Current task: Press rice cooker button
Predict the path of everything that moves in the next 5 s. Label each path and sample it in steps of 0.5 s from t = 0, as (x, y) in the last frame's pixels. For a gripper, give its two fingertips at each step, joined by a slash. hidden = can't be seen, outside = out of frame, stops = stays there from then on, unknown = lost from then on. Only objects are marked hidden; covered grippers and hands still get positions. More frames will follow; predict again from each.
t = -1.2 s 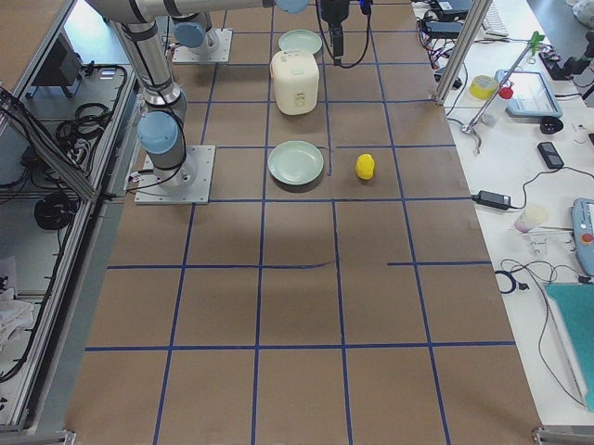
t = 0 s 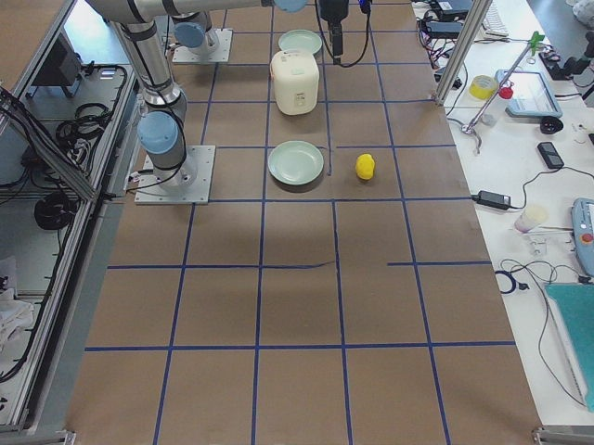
cream rice cooker lid: (294, 62) (294, 62) (294, 62) (294, 62) (294, 62) (294, 62) (294, 62) (294, 62) (294, 60) (293, 52) (290, 32)
black robot gripper: (337, 64)/(337, 63) (328, 62)/(328, 62) (320, 61)/(320, 60) (310, 61)/(310, 60) (299, 63)/(299, 62) (295, 66)/(295, 65) (296, 68)/(296, 67) (297, 71)/(297, 70) (303, 69)/(303, 68) (316, 64)/(316, 63) (336, 62)/(336, 61)

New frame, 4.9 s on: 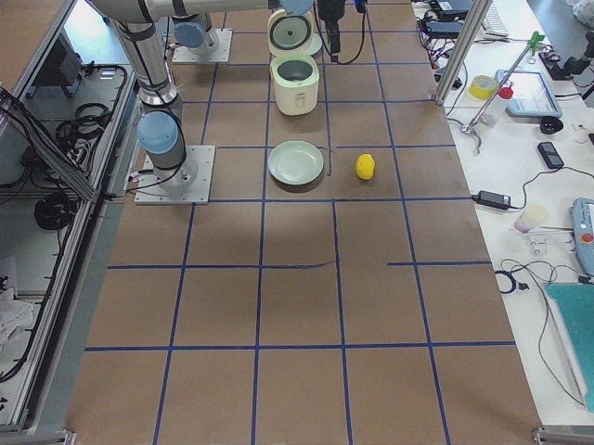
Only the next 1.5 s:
black robot gripper: (335, 62)/(335, 61) (340, 63)/(340, 63) (345, 65)/(345, 64) (348, 66)/(348, 65)

